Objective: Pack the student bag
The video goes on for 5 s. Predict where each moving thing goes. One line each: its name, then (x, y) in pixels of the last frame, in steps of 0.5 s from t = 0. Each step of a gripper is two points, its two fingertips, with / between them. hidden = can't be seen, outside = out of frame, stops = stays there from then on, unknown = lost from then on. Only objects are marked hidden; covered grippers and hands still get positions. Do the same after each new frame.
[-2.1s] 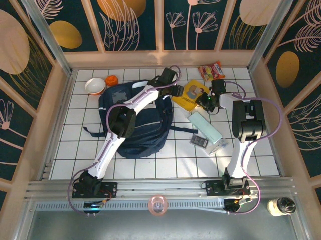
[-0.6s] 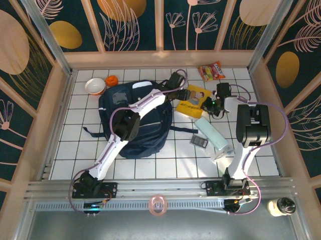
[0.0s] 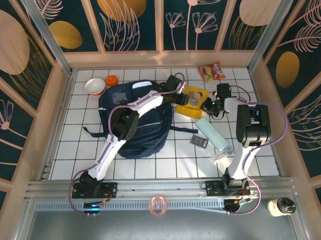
yellow picture book: (193, 103) (192, 103) (193, 102) (187, 103) (178, 95) (172, 95) (172, 99) (173, 102) (175, 106) (170, 117) (164, 127)
robot's left gripper: (181, 99)/(187, 101) (181, 98)/(186, 99) (182, 97)/(187, 97) (182, 109)/(185, 109) (171, 105)/(173, 105) (164, 105)/(165, 106) (164, 110)/(165, 111) (158, 108)/(161, 113) (141, 104)/(151, 116) (144, 111)/(151, 128) (149, 119)/(152, 134)
robot's right gripper: (201, 109)/(202, 110) (200, 111)/(202, 112) (200, 111)/(201, 112) (194, 112)/(195, 113) (194, 97)/(201, 102) (195, 96)/(204, 95) (179, 105)/(185, 102) (179, 110)/(179, 109) (184, 113)/(185, 111) (174, 126)/(175, 123) (171, 134)/(172, 131)

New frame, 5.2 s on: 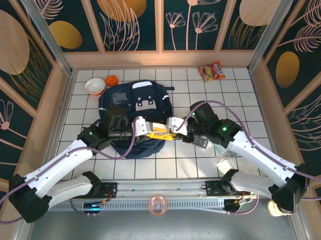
yellow picture book: (161, 131) (168, 129) (170, 126) (173, 126) (176, 123) (179, 121) (183, 118) (188, 115) (184, 113) (169, 112) (153, 110)
robot's left gripper: (152, 129)/(152, 132) (152, 131)/(153, 133) (155, 127)/(155, 130) (158, 126)/(158, 128) (161, 126)/(161, 128) (154, 112)/(160, 125) (137, 124)/(143, 139) (141, 129)/(141, 130) (143, 105)/(143, 105) (145, 96)/(145, 96) (146, 96)/(146, 96)
robot's right gripper: (171, 133)/(171, 129) (184, 130)/(191, 114) (185, 132)/(191, 117) (188, 138)/(193, 120) (188, 135)/(196, 120) (190, 127)/(191, 125) (195, 121)/(196, 120) (195, 122)/(197, 120) (200, 118)/(201, 119) (181, 131)/(183, 132) (164, 123)/(166, 125)

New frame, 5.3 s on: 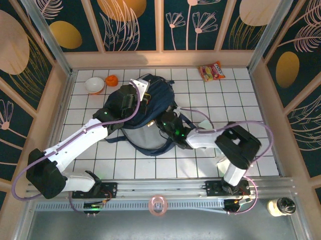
navy blue backpack: (142, 115) (142, 115) (143, 115) (143, 115) (141, 115) (142, 115) (142, 112) (143, 107) (144, 103) (147, 101) (149, 98)
robot's left gripper: (147, 95)/(147, 95) (146, 94)/(146, 94) (145, 94)/(145, 94) (152, 111)/(153, 112) (125, 107)/(139, 110) (107, 117)/(121, 113) (105, 118)/(118, 112) (106, 121)/(119, 115) (111, 129)/(122, 124) (115, 124)/(125, 126) (123, 125)/(133, 130)
robot's right gripper: (155, 112)/(155, 114) (147, 109)/(153, 118) (155, 112)/(162, 121) (174, 113)/(186, 118) (157, 122)/(170, 113) (143, 150)/(147, 134) (145, 145)/(146, 142) (150, 128)/(150, 128) (155, 120)/(156, 119) (163, 107)/(164, 107) (165, 107)/(165, 107)

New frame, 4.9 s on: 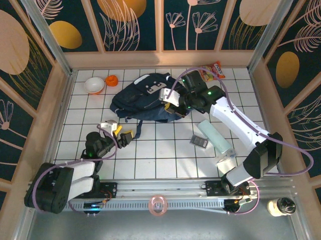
navy blue backpack: (149, 98) (149, 98) (149, 98) (148, 99) (142, 101) (136, 106) (136, 108) (135, 109) (134, 110) stops
robot's left gripper: (122, 126)/(132, 131) (123, 118)/(133, 123) (130, 119)/(132, 121) (133, 120)/(133, 120) (136, 124)/(136, 124) (133, 131)/(133, 131) (132, 136)/(132, 136) (136, 138)/(136, 138) (150, 142)/(153, 144) (139, 121)/(148, 134) (136, 132)/(140, 145)
robot's right gripper: (166, 108)/(166, 108) (166, 107)/(166, 107) (166, 106)/(166, 106) (166, 107)/(166, 107) (154, 114)/(154, 114) (155, 121)/(163, 117) (164, 128)/(172, 132) (161, 131)/(164, 132) (163, 127)/(166, 129) (166, 122)/(173, 123) (160, 132)/(166, 132)

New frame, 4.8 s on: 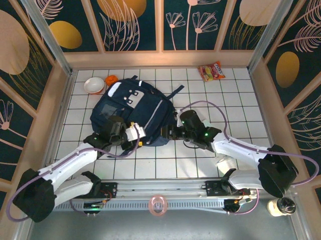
robot's left gripper: (135, 127)/(140, 141) (140, 138)/(141, 145) (142, 141)/(142, 141) (143, 140)/(143, 140) (143, 140)/(143, 140) (143, 141)/(143, 141) (145, 137)/(145, 137) (145, 137)/(145, 137) (162, 129)/(164, 143) (165, 138)/(165, 138) (165, 139)/(165, 139)
robot's right gripper: (162, 131)/(168, 131) (157, 132)/(163, 132) (151, 131)/(159, 131) (150, 136)/(156, 134) (152, 137)/(157, 135) (152, 139)/(152, 139) (163, 132)/(163, 132) (181, 126)/(181, 126) (179, 129)/(179, 129) (177, 130)/(177, 130) (173, 134)/(175, 134)

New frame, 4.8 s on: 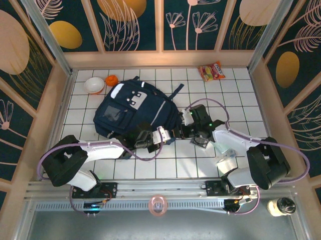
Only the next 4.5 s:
navy blue backpack: (136, 113) (135, 114) (133, 115) (132, 116) (132, 119) (131, 121) (132, 122) (134, 123) (137, 124) (140, 125)
robot's left gripper: (164, 138)/(165, 139) (163, 139)/(163, 139) (143, 140)/(144, 142) (151, 137)/(154, 151) (155, 145)/(155, 145) (138, 137)/(142, 154) (156, 139)/(158, 145) (153, 145)/(153, 145) (149, 147)/(149, 148) (143, 133)/(147, 149)
robot's right gripper: (174, 133)/(176, 133) (175, 133)/(175, 133) (168, 141)/(168, 141) (164, 145)/(164, 145) (172, 137)/(172, 137) (166, 144)/(166, 144) (165, 143)/(165, 143) (175, 131)/(176, 131) (176, 121)/(176, 121) (185, 113)/(191, 112)

